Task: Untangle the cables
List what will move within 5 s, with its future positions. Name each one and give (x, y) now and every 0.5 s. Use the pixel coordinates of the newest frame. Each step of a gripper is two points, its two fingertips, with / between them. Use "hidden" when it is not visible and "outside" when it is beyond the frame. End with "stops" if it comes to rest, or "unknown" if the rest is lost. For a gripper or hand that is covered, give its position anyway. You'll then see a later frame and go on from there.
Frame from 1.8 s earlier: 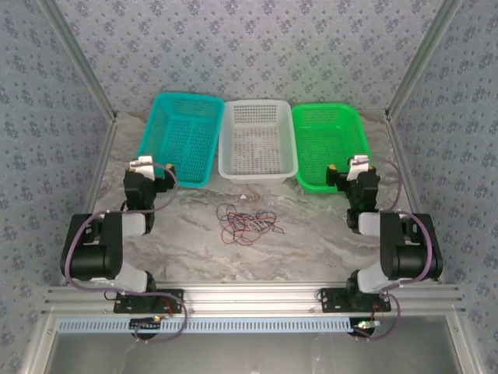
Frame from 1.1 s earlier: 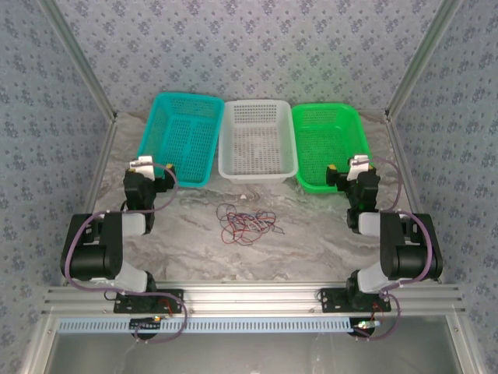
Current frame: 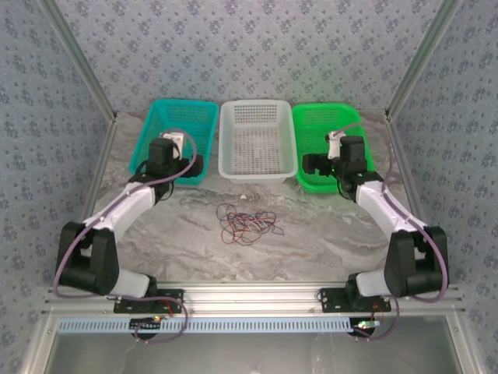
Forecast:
white plastic basket: (258, 141) (259, 142) (263, 145) (267, 150) stops
tangled cable bundle: (247, 224) (247, 224) (247, 224) (247, 224) (247, 224) (247, 224) (247, 224) (245, 226) (259, 223) stops
dark blue cable: (251, 221) (251, 221) (251, 221) (251, 221) (251, 221) (251, 221) (251, 221) (251, 221) (265, 210) (266, 203) (267, 198)
red cable: (244, 229) (244, 229) (244, 229) (244, 229) (244, 229) (244, 229) (244, 229) (241, 231) (255, 228) stops
robot's left gripper: (172, 157)/(198, 159) (199, 171)/(219, 174) (197, 174)/(217, 172) (196, 172)/(217, 170) (209, 173)/(232, 174) (208, 177)/(231, 180) (207, 175)/(231, 177) (206, 170)/(230, 173) (220, 166)/(242, 172) (243, 164)/(261, 175) (256, 166)/(270, 180)
robot's right gripper: (307, 158)/(332, 157) (294, 170)/(315, 171) (309, 171)/(331, 175) (302, 176)/(325, 179) (286, 188)/(306, 186) (271, 236)/(288, 227) (274, 240)/(286, 233) (275, 231)/(276, 230) (280, 188)/(281, 187) (272, 165)/(272, 164) (273, 159)/(274, 159)

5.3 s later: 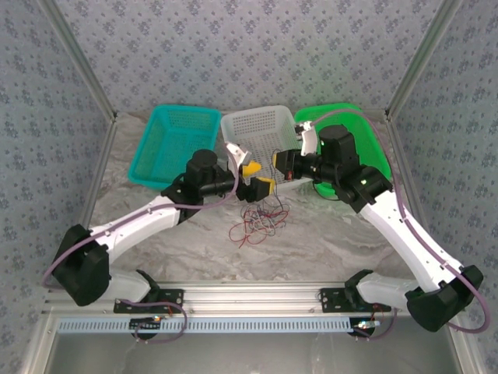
tangled cable bundle: (260, 222) (260, 222) (259, 222) (259, 221) (257, 222) (254, 223) (255, 225) (269, 229) (283, 237) (288, 241) (289, 240)
dark blue cable: (268, 197) (268, 197) (268, 193) (268, 189) (266, 183) (262, 175) (260, 166) (259, 150) (258, 132) (231, 91) (236, 79)
red cable: (254, 227) (254, 227) (253, 226) (252, 226) (251, 227) (248, 228) (248, 229) (259, 231) (272, 238) (277, 243) (278, 243)
robot's left gripper: (261, 168)/(274, 182) (273, 171)/(276, 175) (272, 172)/(272, 172) (271, 158)/(271, 158) (273, 155)/(273, 155) (265, 148)/(265, 148) (252, 111)/(252, 111) (241, 86)/(241, 86) (236, 65)/(236, 65) outside (234, 15)/(234, 16)
robot's right gripper: (274, 158)/(275, 158) (275, 158)/(276, 158) (280, 158)/(295, 161) (289, 180)/(312, 180) (271, 186)/(290, 184) (270, 188)/(285, 187) (271, 196)/(284, 195) (276, 212)/(291, 212) (290, 222)/(307, 223) (290, 221)/(307, 223) (287, 213)/(308, 215)

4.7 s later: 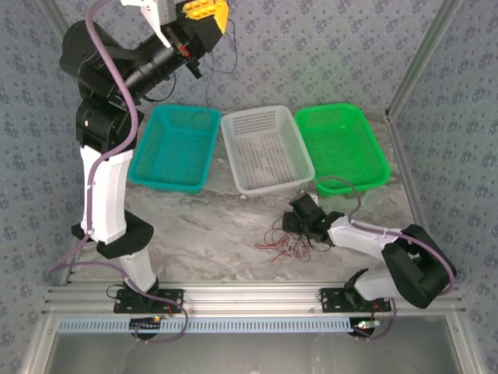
dark blue cable: (216, 76) (250, 81) (247, 78) (251, 85) (250, 84) (263, 100) (266, 118) (255, 128) (256, 131) stops
robot's left gripper: (223, 4)/(223, 4) (232, 15)/(233, 15) (242, 14)/(242, 14) (253, 23)/(254, 23) (241, 10)/(242, 10) (266, 36)/(266, 36) (279, 58)/(279, 58) (271, 77)/(272, 77) (276, 85)/(276, 85) stops
robot's right gripper: (288, 221)/(307, 223) (288, 210)/(310, 212) (293, 212)/(315, 214) (297, 211)/(319, 214) (298, 210)/(320, 213) (298, 207)/(321, 209) (301, 205)/(324, 207) (302, 207)/(325, 209) (286, 180)/(309, 180) (272, 117)/(295, 115) (274, 119)/(284, 118)

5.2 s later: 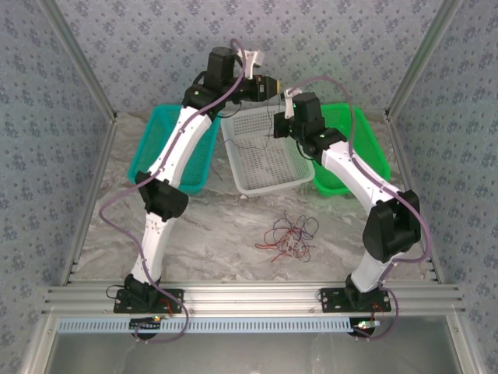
dark blue cable: (257, 136) (265, 73) (272, 74) (272, 51) (275, 50) (275, 49) (275, 54) (277, 75) (267, 121) (264, 146) (263, 166)
robot's left gripper: (275, 87)/(279, 87) (247, 72)/(269, 73) (219, 87)/(244, 90) (243, 115)/(263, 125) (261, 126)/(277, 137) (271, 121)/(271, 121) (269, 80)/(269, 80) (273, 117)/(273, 117) (252, 139)/(253, 139) (237, 153)/(252, 153) (225, 154)/(248, 155)
robot's right gripper: (278, 117)/(278, 117) (293, 46)/(294, 46) (299, 37)/(300, 37) (299, 14)/(300, 14) (298, 13)/(299, 13) (311, 15)/(312, 15) (310, 29)/(310, 29) (311, 37)/(312, 37) (290, 104)/(291, 104) (273, 137)/(274, 137) (264, 152)/(281, 155)

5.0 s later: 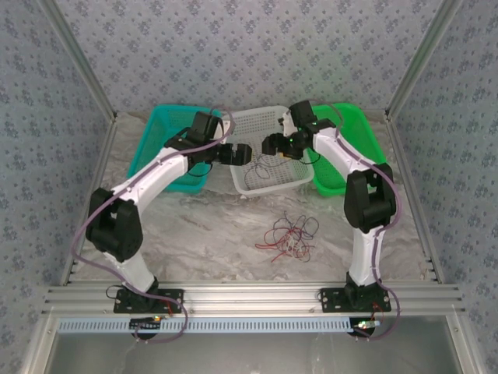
tangled cable bundle: (290, 238) (290, 238) (290, 238) (291, 239) (290, 237) (281, 231) (268, 232) (261, 225) (251, 209) stops
red cable: (279, 243) (279, 243) (279, 243) (279, 243) (280, 240) (270, 225) (261, 222) (252, 212) (247, 201) (249, 201) (249, 197)
robot's left gripper: (225, 154)/(248, 155) (234, 172)/(255, 181) (262, 217)/(271, 237) (274, 241)/(280, 260) (282, 239)/(282, 239) (272, 209)/(272, 209) (269, 203)/(269, 203) (250, 182)/(250, 182) (251, 182)/(251, 182) (254, 182)/(254, 182) (256, 176)/(256, 176)
robot's right gripper: (264, 151)/(281, 155) (284, 154)/(303, 154) (310, 183)/(329, 187) (315, 187)/(334, 192) (313, 192)/(333, 196) (282, 207)/(302, 204) (264, 217)/(280, 214) (283, 225)/(287, 225) (281, 220)/(302, 220) (276, 221)/(300, 213) (256, 213)/(280, 203)

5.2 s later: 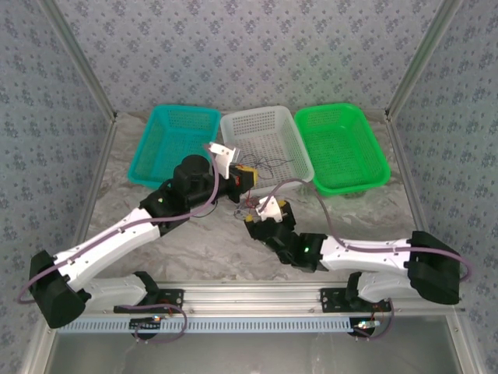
tangled cable bundle: (254, 209) (257, 211) (258, 217) (262, 228) (269, 234) stops
red cable: (249, 194) (252, 194) (250, 194) (231, 180) (211, 156) (199, 151) (184, 151) (168, 149) (174, 148) (179, 147) (185, 146)
robot's left gripper: (256, 173)/(257, 173) (262, 173)/(263, 173) (254, 173)/(254, 173) (241, 168)/(241, 168) (194, 129)/(194, 129) (198, 124)/(198, 124) (179, 124)/(179, 124) (164, 131)/(164, 131) (168, 145)/(168, 145) (168, 175)/(170, 174) (167, 167)/(178, 161)
robot's right gripper: (252, 215)/(276, 204) (250, 191)/(274, 187) (260, 202)/(275, 201) (260, 226)/(275, 224) (266, 231)/(283, 229) (271, 231)/(289, 229) (271, 231)/(289, 229) (272, 231)/(290, 228) (273, 232)/(291, 228) (270, 230)/(288, 226) (268, 229)/(286, 225)

